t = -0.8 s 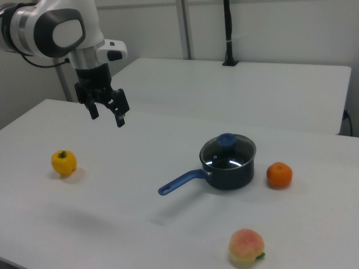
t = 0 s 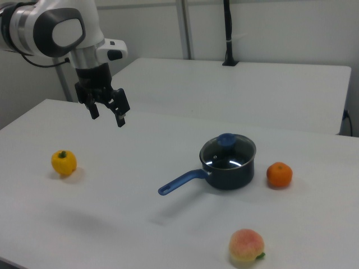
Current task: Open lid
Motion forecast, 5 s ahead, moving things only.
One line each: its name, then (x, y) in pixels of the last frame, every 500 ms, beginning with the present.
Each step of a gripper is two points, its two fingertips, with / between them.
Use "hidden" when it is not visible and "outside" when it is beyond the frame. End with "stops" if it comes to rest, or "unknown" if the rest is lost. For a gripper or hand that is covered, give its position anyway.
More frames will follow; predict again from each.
glass lid with blue knob: (228, 151) (228, 151) (228, 151) (228, 151) (228, 151) (228, 151) (228, 148) (227, 141) (227, 134) (206, 124) (168, 122)
gripper: (121, 124)/(97, 118) (134, 122)/(111, 115) (180, 125)/(166, 111) (211, 139)/(201, 122) (230, 147)/(220, 129) (233, 152)/(223, 133) (233, 151)/(225, 136) (234, 150)/(227, 139) (235, 139)/(228, 127) (213, 118)/(207, 106) (167, 114)/(158, 104)

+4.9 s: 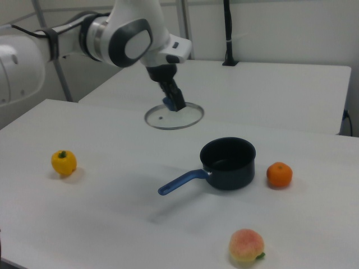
glass lid with blue knob: (174, 115) (151, 138) (129, 160) (106, 182) (109, 189) (114, 194) (118, 199) stops
gripper: (179, 112)/(171, 102) (131, 125)/(119, 117) (106, 160)/(90, 154) (111, 178)/(95, 173) (122, 187)/(107, 183) (124, 195)/(109, 192) (123, 198)/(111, 195) (128, 192)/(104, 186) (115, 160)/(93, 152) (92, 118)/(72, 110) (87, 117)/(66, 109)

